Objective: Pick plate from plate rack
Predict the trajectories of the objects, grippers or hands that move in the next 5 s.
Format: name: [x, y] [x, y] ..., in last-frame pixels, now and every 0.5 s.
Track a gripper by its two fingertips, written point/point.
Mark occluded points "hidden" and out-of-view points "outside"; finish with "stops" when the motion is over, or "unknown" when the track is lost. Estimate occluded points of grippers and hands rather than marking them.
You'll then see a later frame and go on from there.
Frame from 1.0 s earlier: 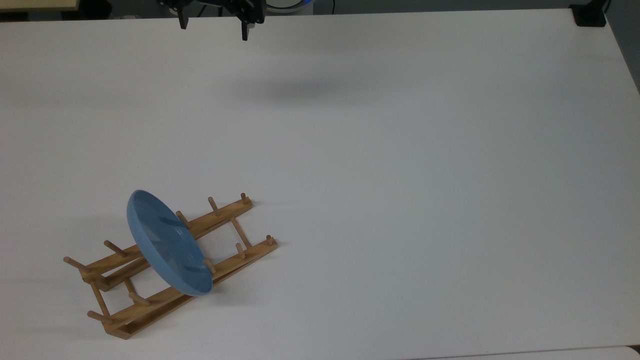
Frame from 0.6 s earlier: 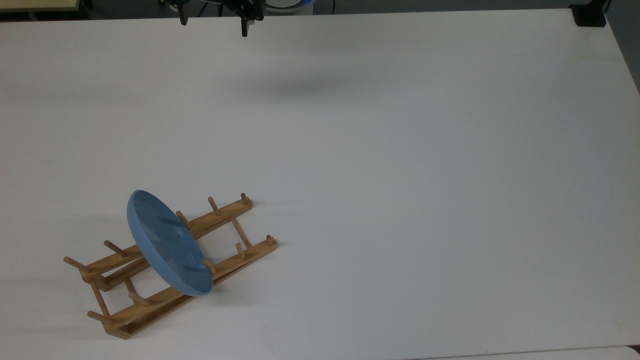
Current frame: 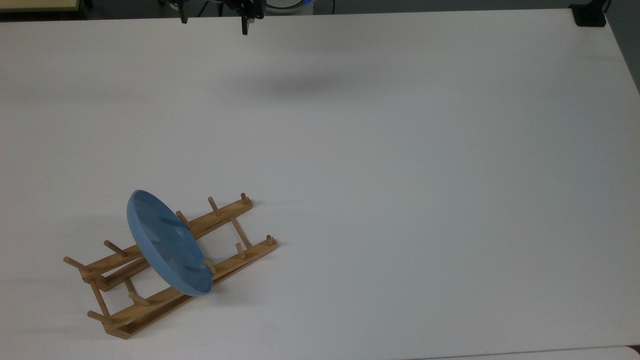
blue plate: [169, 243] [169, 243] [169, 243] [169, 243] [169, 243] [169, 244] [169, 244] [167, 242] [142, 229] [142, 215] [229, 167]
gripper: [189, 20]/[244, 31] [185, 24]/[241, 35] [175, 75]/[231, 85] [132, 139]/[178, 153] [113, 174]/[150, 189] [119, 190]/[136, 197] [124, 194]/[138, 200] [126, 196]/[129, 197] [93, 185]/[96, 186] [89, 167]/[91, 169] [176, 140]/[178, 141]

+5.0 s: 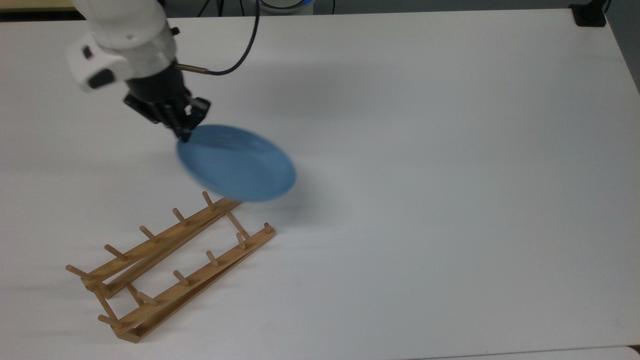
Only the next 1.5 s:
blue plate: [236, 163] [289, 106] [310, 99] [316, 102]
gripper: [183, 138]/[185, 138] [238, 114]/[240, 113] [269, 114]/[271, 113] [255, 121]/[278, 112]

